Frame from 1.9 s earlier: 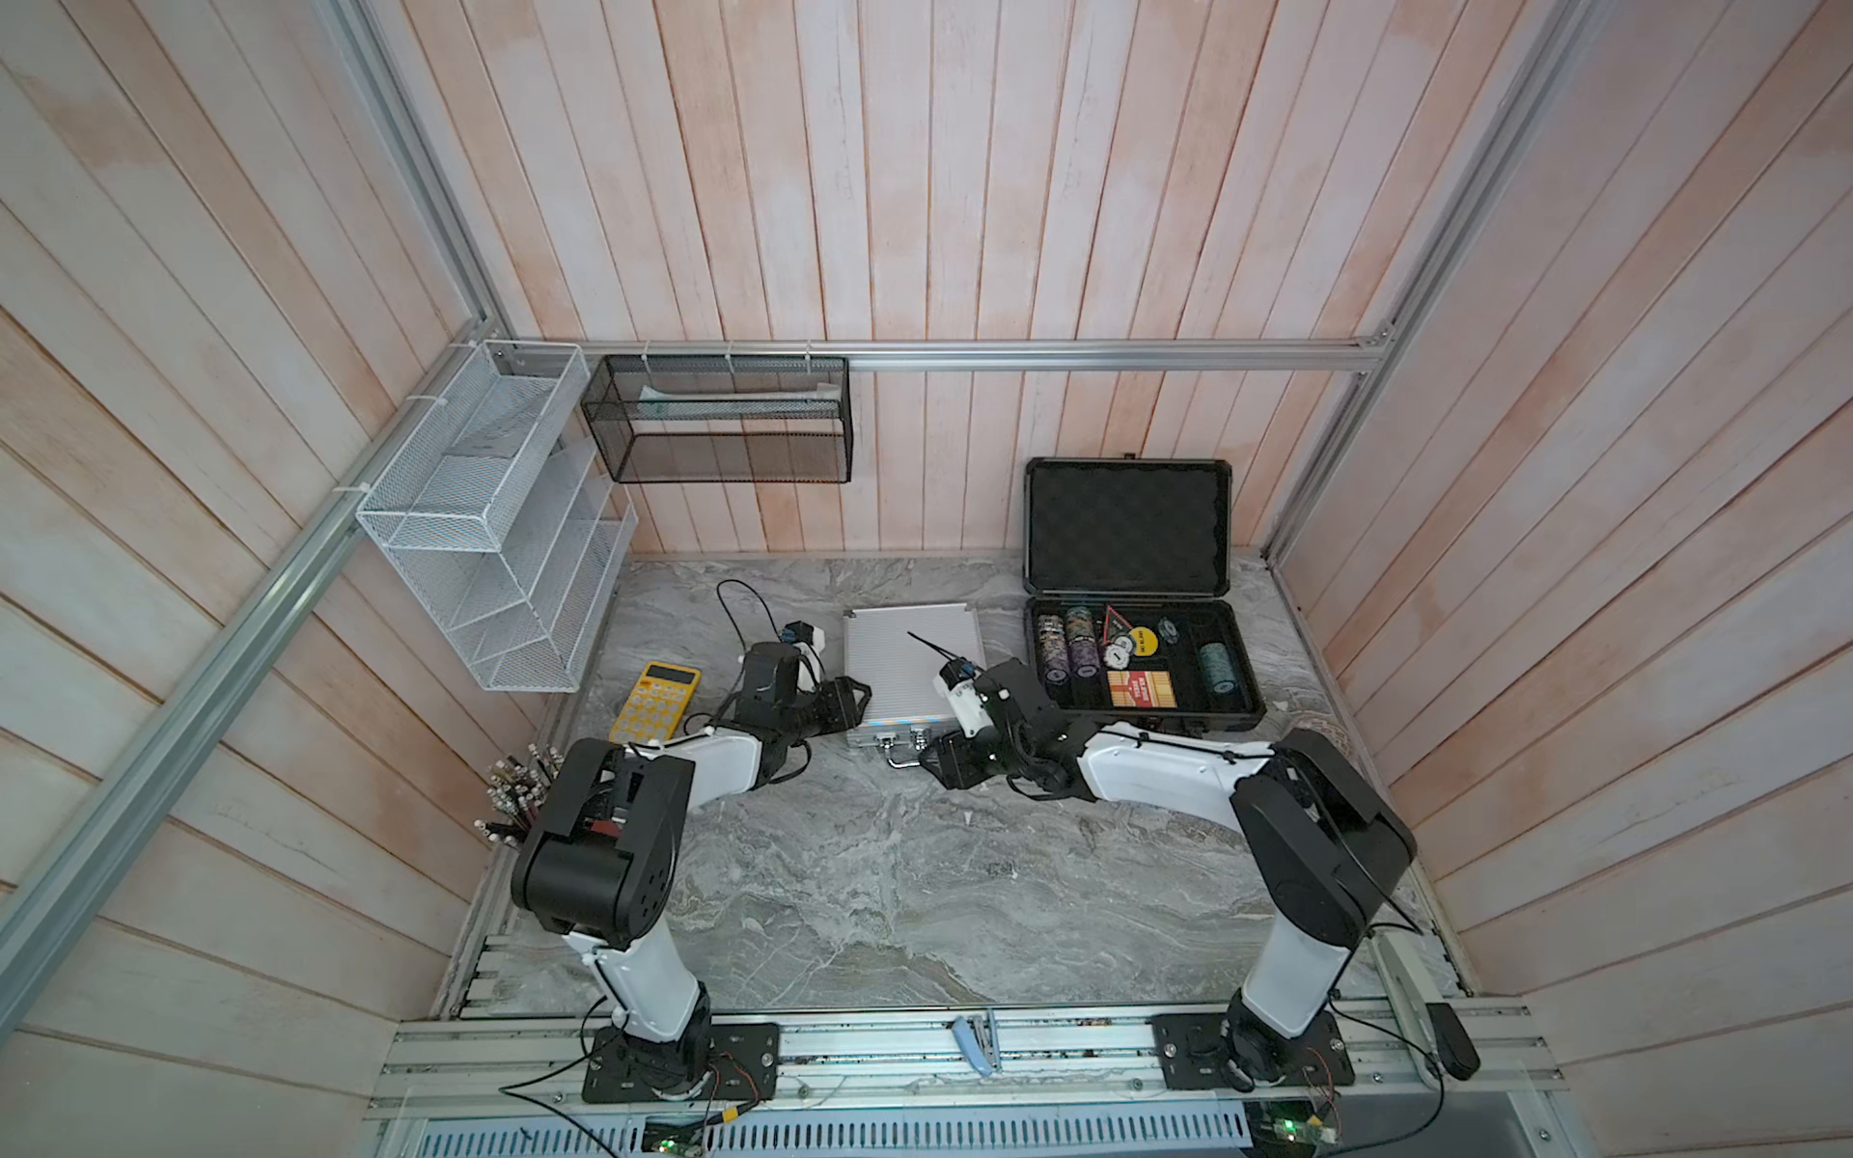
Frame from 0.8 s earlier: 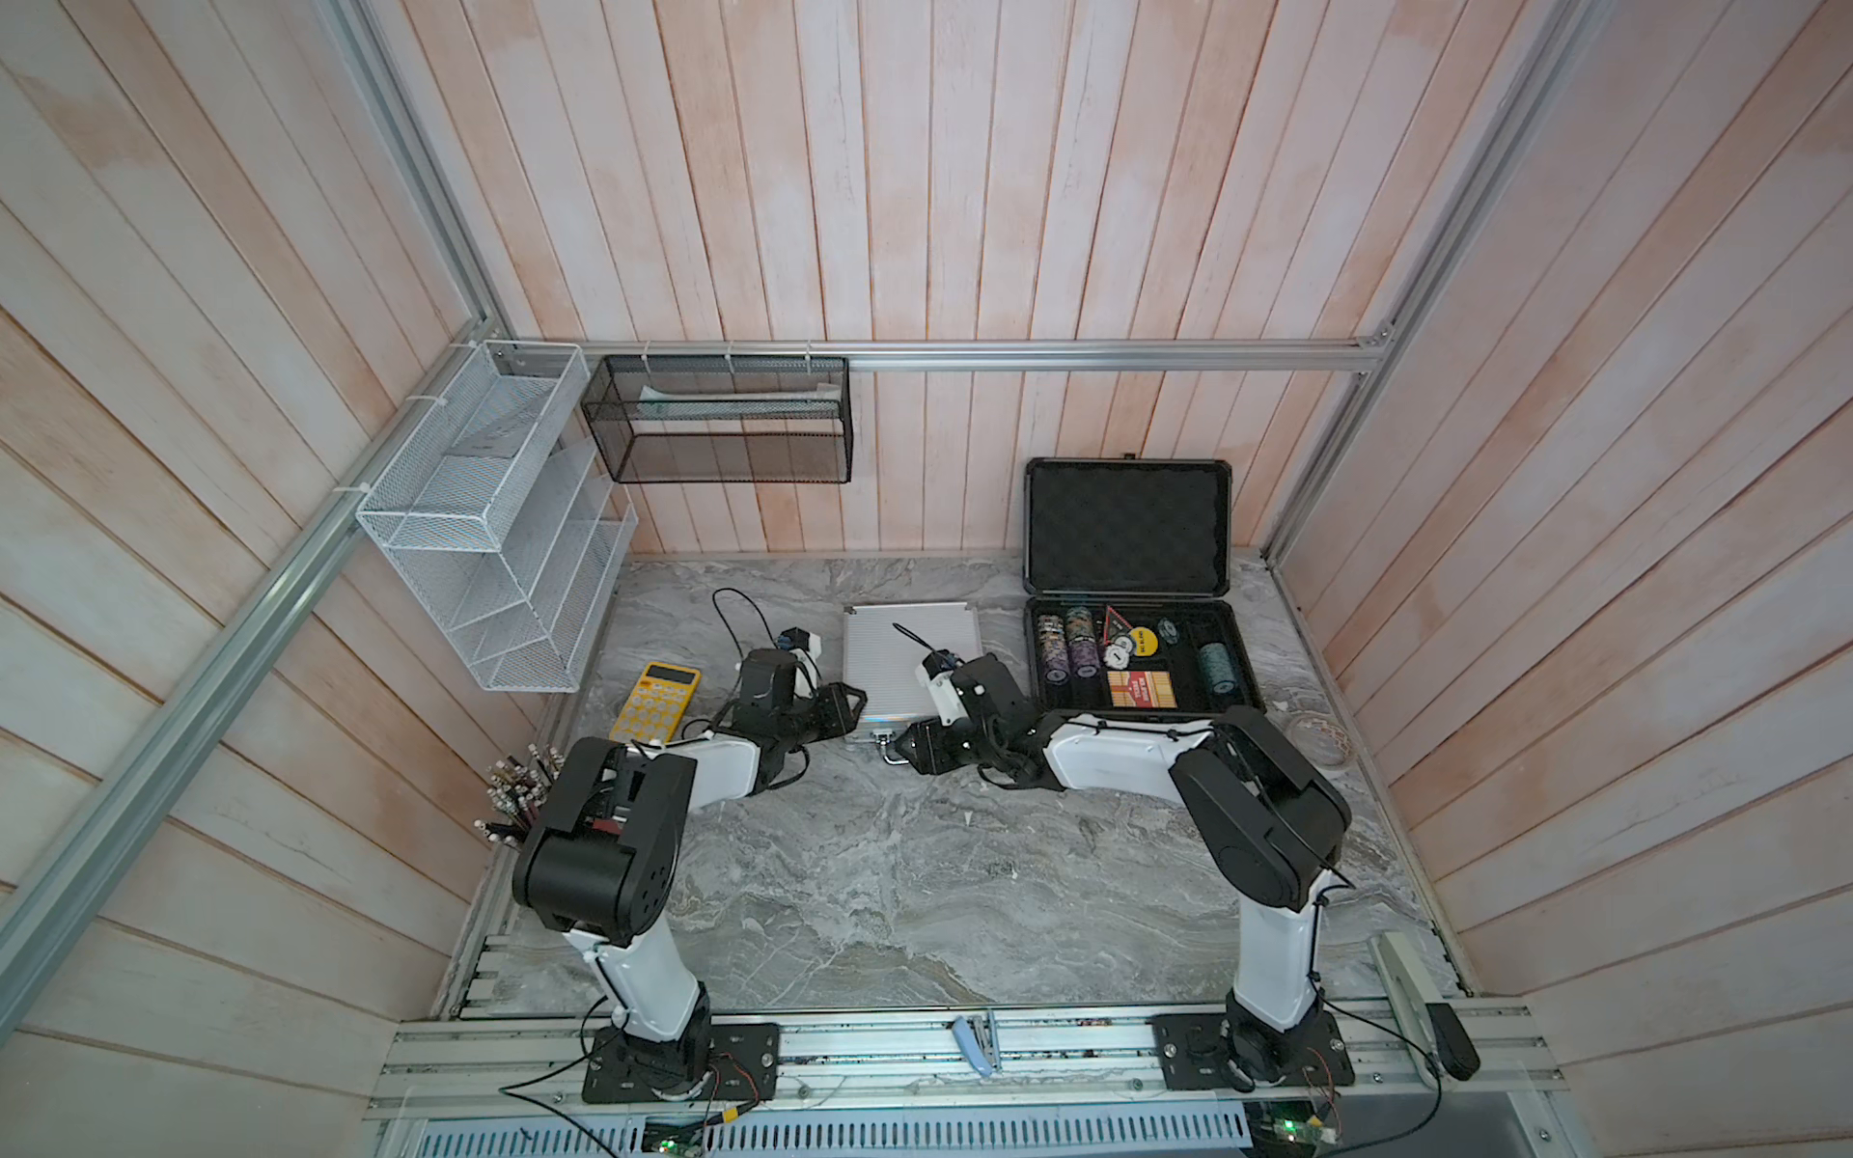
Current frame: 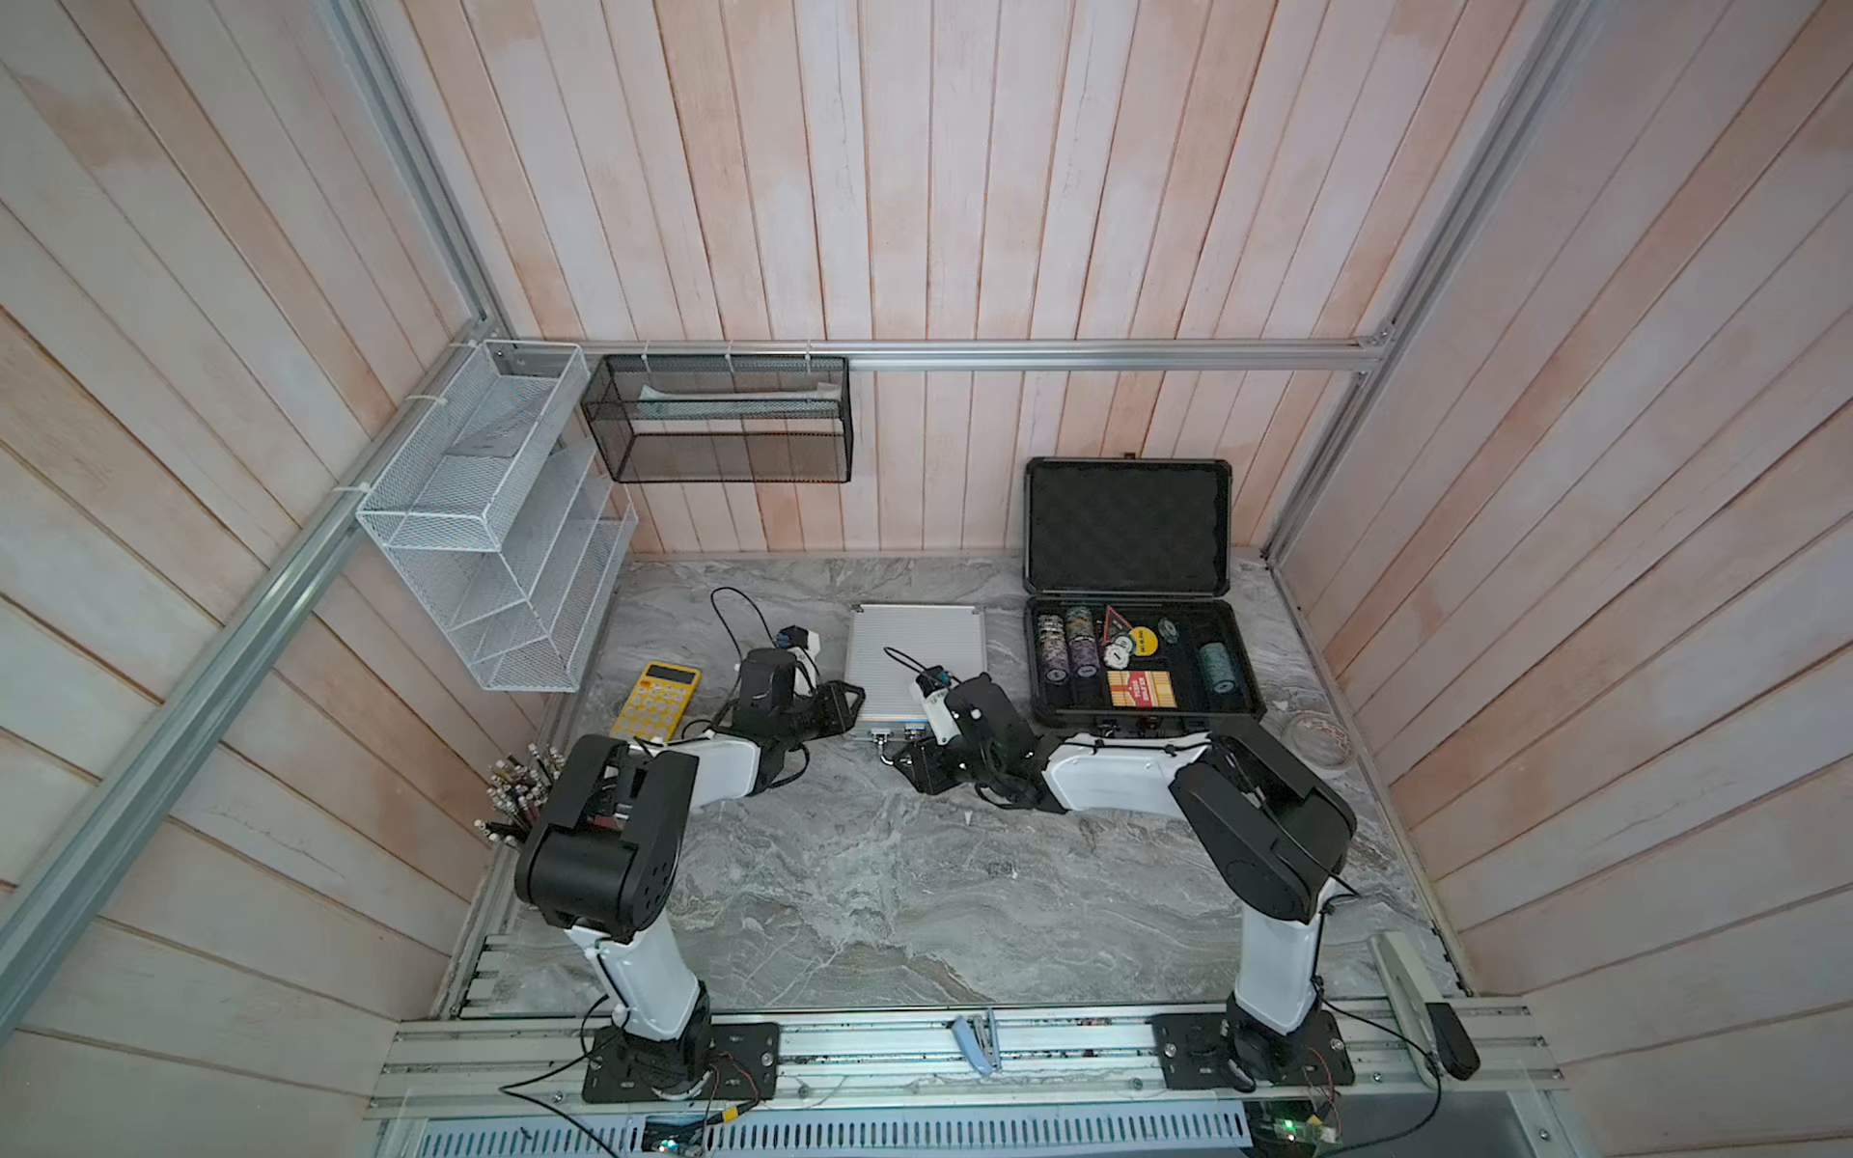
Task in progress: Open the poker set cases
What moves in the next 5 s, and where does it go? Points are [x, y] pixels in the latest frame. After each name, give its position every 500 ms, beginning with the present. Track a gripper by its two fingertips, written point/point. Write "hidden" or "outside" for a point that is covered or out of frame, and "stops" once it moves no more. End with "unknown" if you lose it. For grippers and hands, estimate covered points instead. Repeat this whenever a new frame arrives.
robot's left gripper: [844, 701]/[864, 696] [847, 703]/[868, 698] [817, 703]/[839, 697] [825, 740]/[828, 739] [834, 732]/[835, 732] [843, 713]/[844, 713] [844, 710]/[845, 710] [843, 700]/[843, 700] [842, 679]/[843, 679] [835, 668]/[842, 665] [823, 657]/[842, 650]
robot's right gripper: [893, 761]/[918, 751] [885, 771]/[908, 758] [987, 705]/[1008, 700] [1010, 732]/[1012, 732] [996, 733]/[998, 733] [993, 719]/[996, 719] [993, 715]/[996, 716] [992, 708]/[996, 709] [993, 690]/[1005, 693] [993, 674]/[1008, 680] [995, 656]/[1010, 662]

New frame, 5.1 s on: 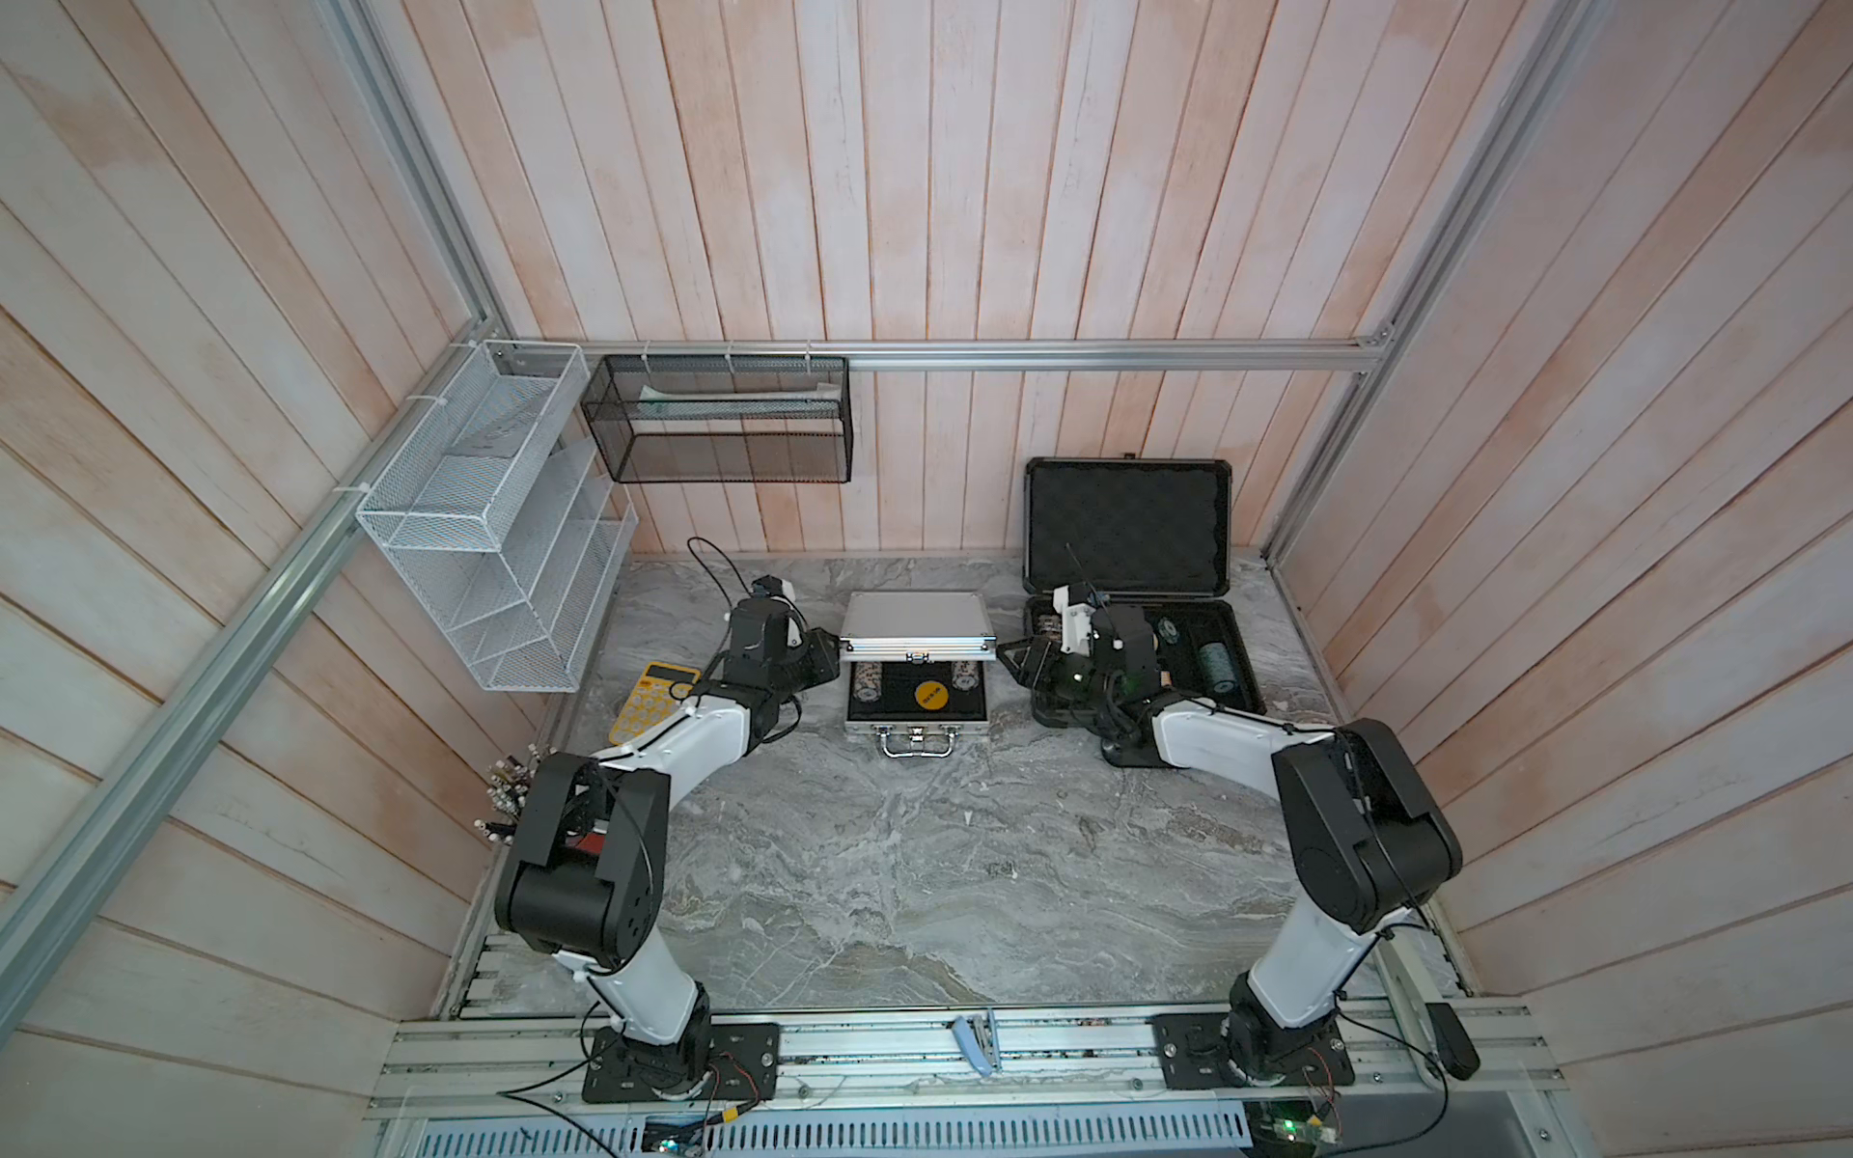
robot's left gripper: [821, 650]/[842, 643] [819, 623]/[842, 614] [819, 623]/[843, 615] [827, 637]/[849, 628] [845, 634]/[866, 627] [845, 682]/[873, 673] [857, 694]/[885, 683] [857, 695]/[884, 683] [852, 687]/[880, 676] [850, 676]/[878, 664] [845, 661]/[877, 649]
robot's right gripper: [995, 650]/[1011, 656] [995, 630]/[1010, 637] [996, 629]/[1011, 636] [987, 665]/[1004, 671] [983, 694]/[1002, 698] [995, 665]/[1026, 666] [978, 668]/[1009, 669] [969, 692]/[998, 695] [966, 698]/[994, 705] [968, 690]/[993, 702] [976, 665]/[992, 684]

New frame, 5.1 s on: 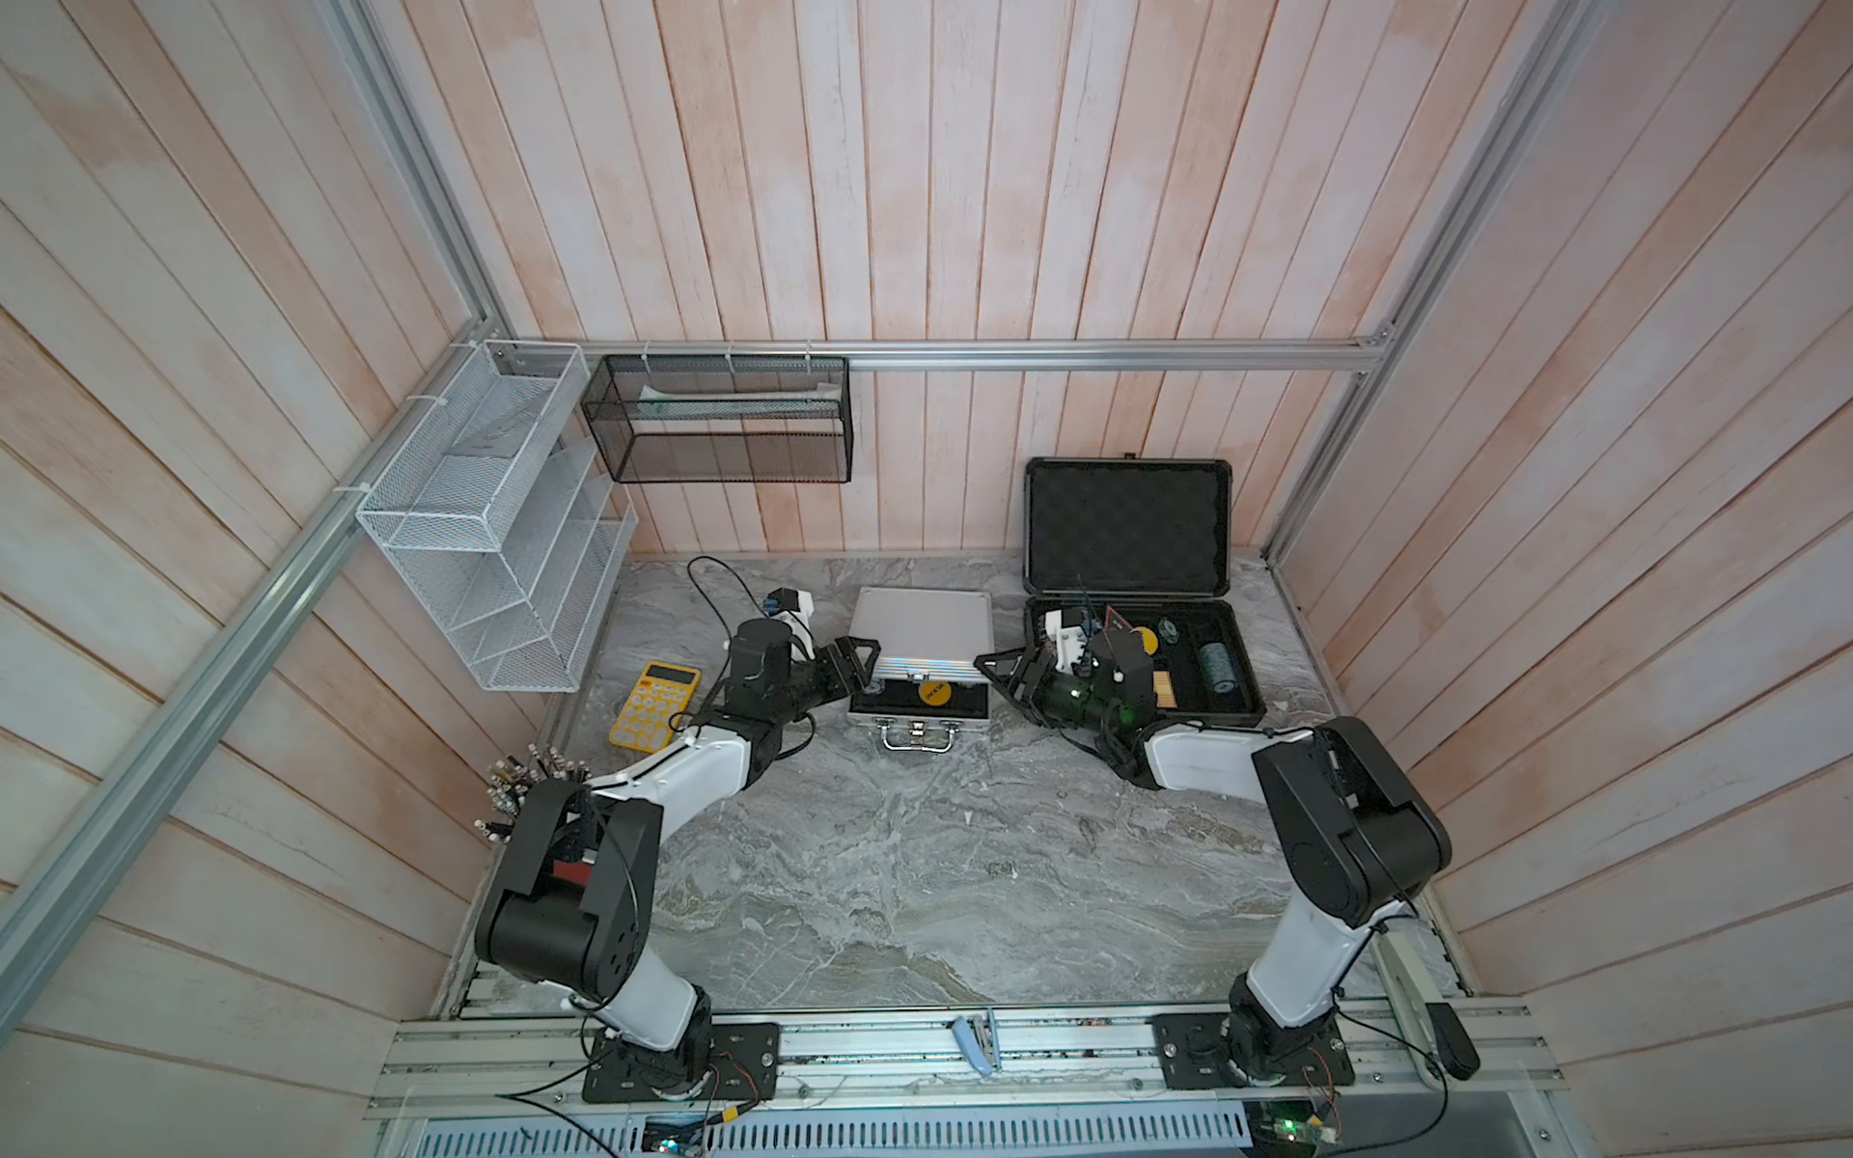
small silver poker case: [921, 663] [915, 663] [915, 644] [920, 624] stops
robot's left gripper: [841, 659]/[877, 647] [809, 635]/[861, 618] [802, 667]/[857, 655] [815, 698]/[863, 685] [817, 703]/[865, 690] [817, 703]/[865, 689] [819, 705]/[866, 692] [791, 671]/[845, 662] [720, 677]/[789, 667] [670, 718]/[744, 703] [650, 726]/[721, 709]
robot's right gripper: [976, 661]/[991, 680] [973, 635]/[981, 654] [987, 572]/[993, 591] [985, 544]/[991, 564] [980, 527]/[985, 549] [977, 520]/[983, 544] [989, 553]/[1000, 575] [1050, 574]/[1080, 582] [1203, 652]/[1248, 663] [1240, 725]/[1285, 744] [1242, 718]/[1287, 736]

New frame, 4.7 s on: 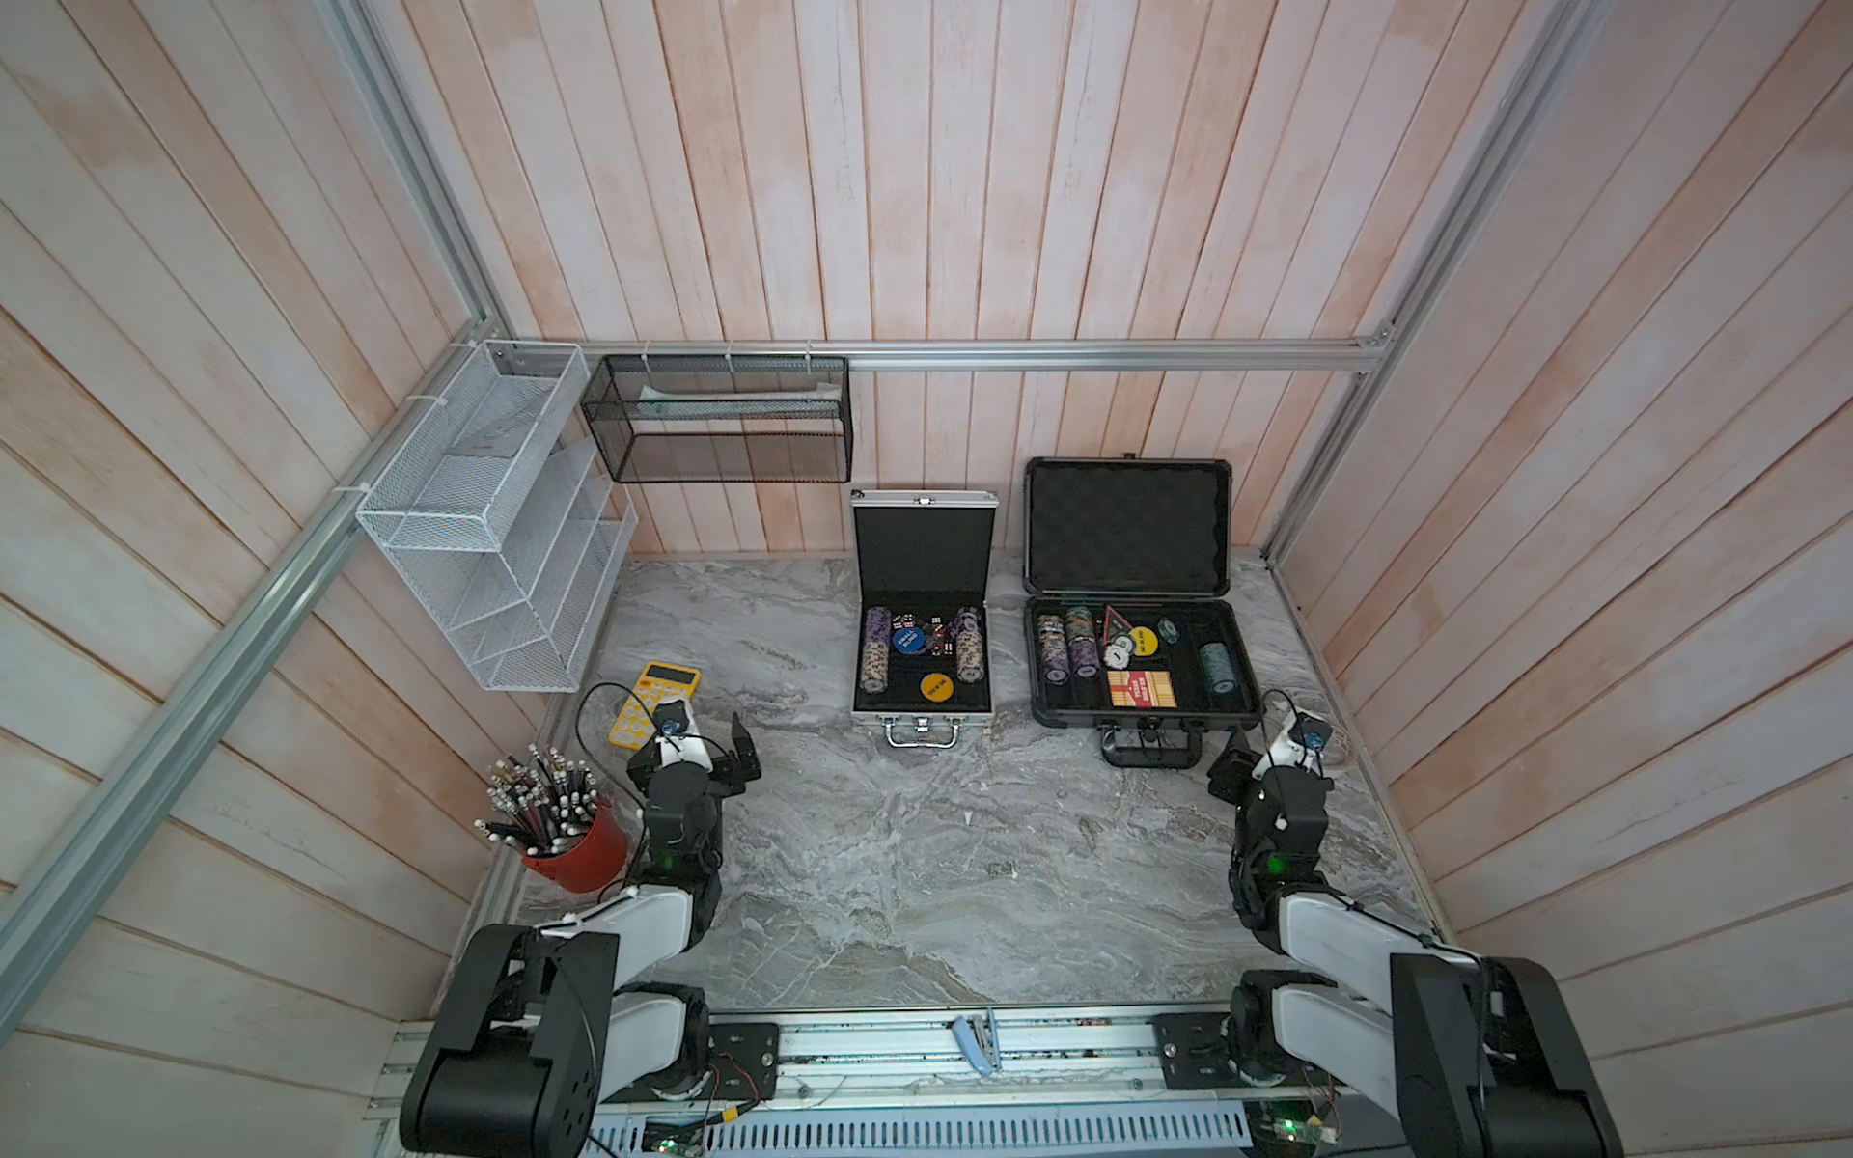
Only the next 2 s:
robot's right gripper: [1241, 730]/[1285, 749] [1230, 703]/[1273, 717] [1182, 700]/[1232, 704] stops

